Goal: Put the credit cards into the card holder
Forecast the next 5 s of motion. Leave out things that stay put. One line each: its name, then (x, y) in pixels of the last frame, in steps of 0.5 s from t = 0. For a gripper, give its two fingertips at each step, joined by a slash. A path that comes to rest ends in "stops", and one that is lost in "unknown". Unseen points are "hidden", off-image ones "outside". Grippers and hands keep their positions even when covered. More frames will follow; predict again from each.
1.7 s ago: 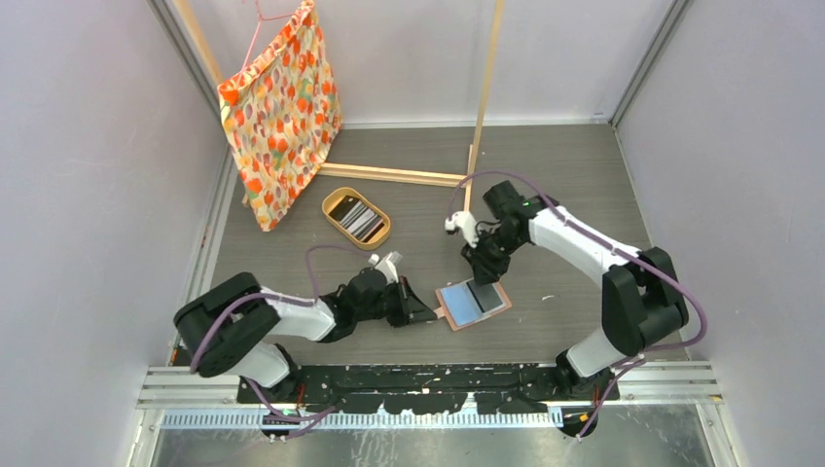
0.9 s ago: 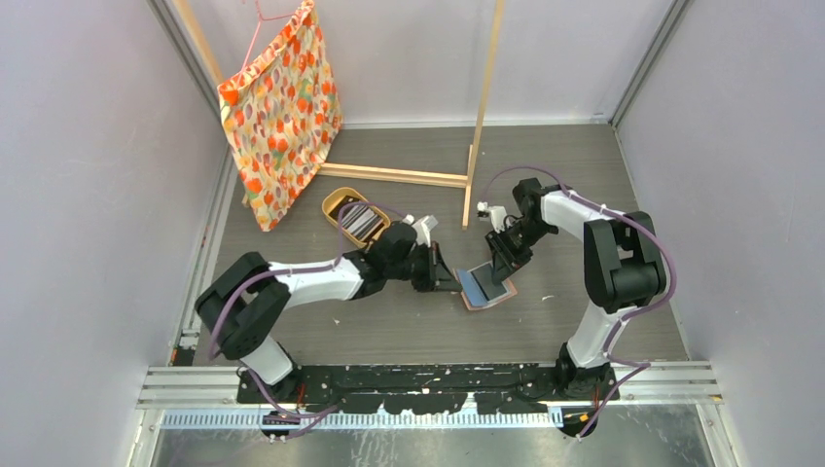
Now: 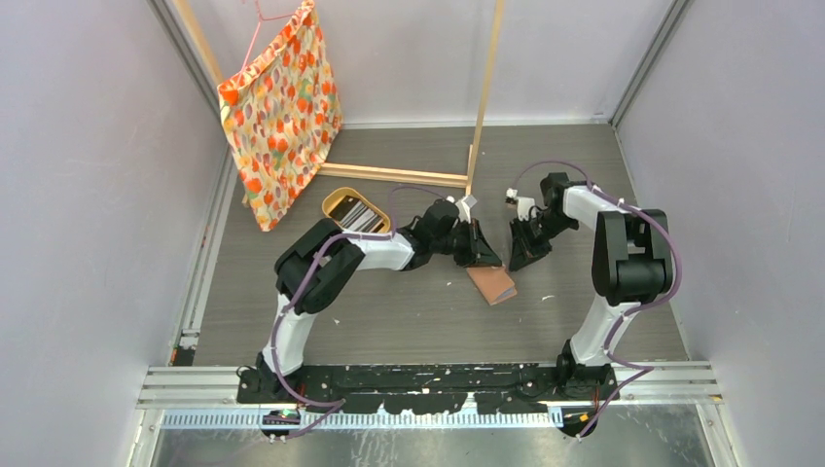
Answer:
brown leather card holder: (491, 283) (491, 281) (489, 279) (487, 278) (484, 274) (478, 278) (469, 270) (466, 249) (466, 234) (465, 228) (465, 227)
robot's left gripper: (500, 265)/(501, 264) (480, 239)/(501, 241) (428, 296)/(442, 296) (462, 293)/(478, 288) (469, 286)/(484, 279) (478, 284)/(480, 283) (457, 286)/(459, 285) (461, 257)/(463, 257) (460, 242)/(462, 242) stops
robot's right gripper: (512, 268)/(514, 268) (514, 260)/(518, 260) (510, 262)/(517, 261) (501, 281)/(505, 281) (494, 283)/(498, 283) (494, 279)/(498, 279) (512, 253)/(523, 244) (497, 255)/(494, 246) (501, 248)/(509, 232) (469, 236)/(480, 228) (468, 230)/(469, 228)

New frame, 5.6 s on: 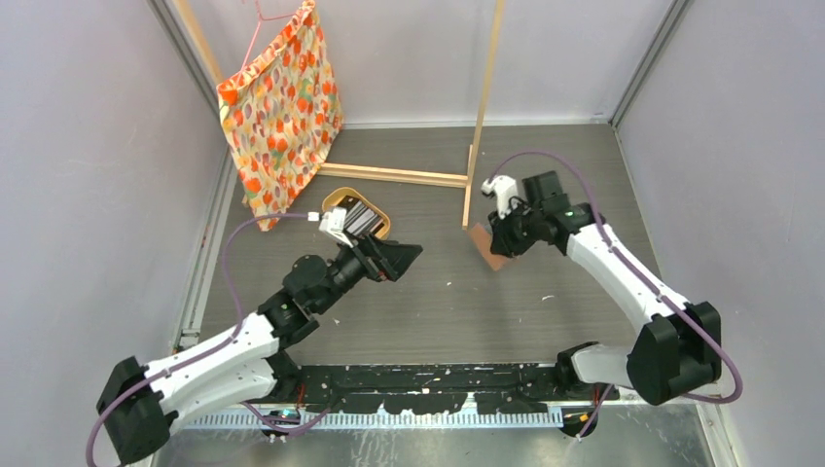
brown leather card holder: (490, 246) (491, 275) (490, 280) (488, 281) (487, 281) (487, 281) (476, 281) (465, 281) (453, 281) stops
robot's left gripper: (398, 243)/(420, 246) (376, 274)/(399, 276) (385, 289)/(406, 286) (423, 298)/(440, 303) (438, 305)/(452, 305) (463, 303)/(471, 300) (462, 299)/(463, 299) (436, 292)/(437, 292) (425, 272)/(429, 271) (391, 244)/(409, 248) (376, 281)/(394, 283)
robot's right gripper: (494, 250)/(498, 246) (491, 285)/(499, 267) (479, 294)/(489, 271) (495, 278)/(495, 278) (483, 290)/(484, 290) (484, 289)/(484, 289) (488, 270)/(490, 269) (485, 275)/(488, 274) (460, 293)/(464, 292) (470, 271)/(464, 244) (457, 269)/(451, 255)

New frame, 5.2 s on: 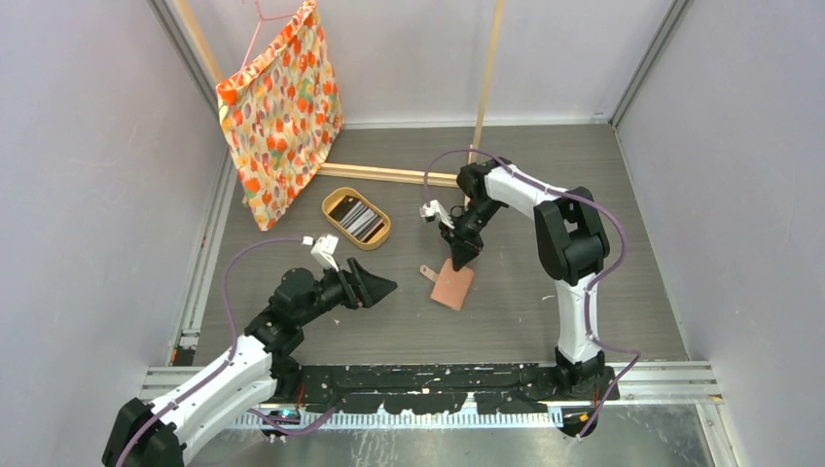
brown leather card holder: (451, 285) (460, 299) (464, 301) (464, 301) (464, 301) (464, 301) (464, 301) (465, 301) stops
robot's left gripper: (378, 282)/(395, 283) (401, 294)/(417, 297) (424, 297)/(439, 305) (422, 302)/(433, 306) (409, 292)/(422, 296) (409, 294)/(421, 298) (408, 295)/(421, 299) (417, 303)/(431, 308) (440, 307)/(451, 311) (456, 306)/(456, 306) (456, 306)/(456, 306)
robot's right gripper: (455, 269)/(454, 266) (471, 289)/(474, 284) (477, 275)/(479, 248) (454, 270)/(449, 254) (447, 272)/(442, 260) (447, 273)/(444, 266) (446, 275)/(443, 271) (445, 272)/(445, 272) (445, 272)/(445, 272) (447, 271)/(447, 271) (461, 288)/(461, 288)

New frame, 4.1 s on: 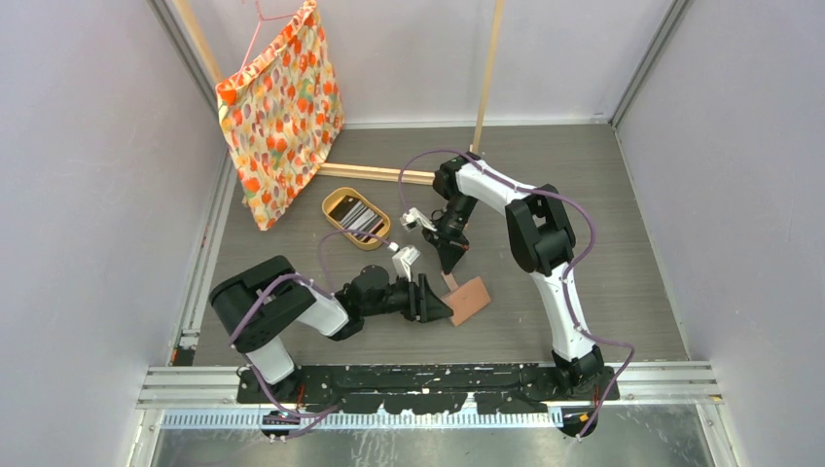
robot's right gripper: (445, 272)/(445, 272) (448, 271)/(448, 271) (463, 291)/(463, 291) (466, 297)/(466, 297) stops

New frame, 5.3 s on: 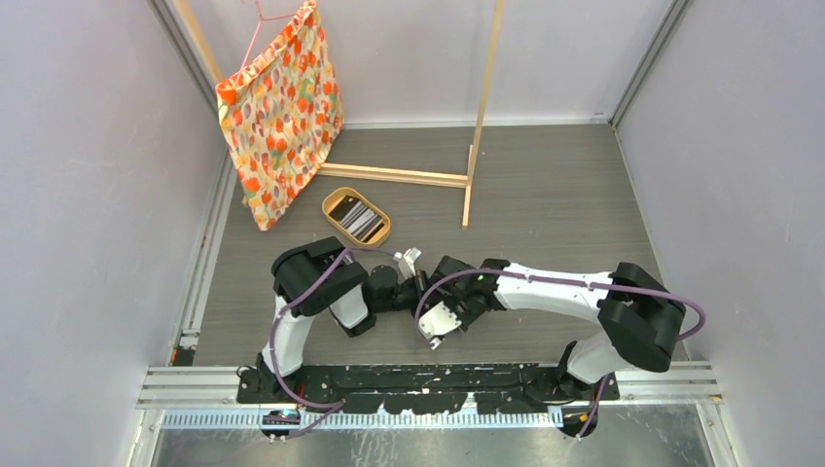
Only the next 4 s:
brown leather card holder: hidden (468, 302) (460, 303) (394, 286) (364, 283) (350, 286) stops
robot's left gripper: (458, 306)/(458, 306) (455, 304)/(457, 303) (444, 304)/(445, 303) (392, 289)/(393, 289) (332, 300)/(335, 298) (317, 290)/(344, 272) (330, 217)/(363, 223) (329, 221)/(359, 233) (330, 240)/(358, 250)
robot's right gripper: (473, 305)/(468, 298) (488, 301)/(482, 275) (490, 288)/(493, 261) (490, 282)/(495, 257) (491, 279)/(498, 255) (495, 271)/(506, 248) (527, 219)/(558, 208) (534, 181)/(567, 179) (533, 186)/(565, 182)

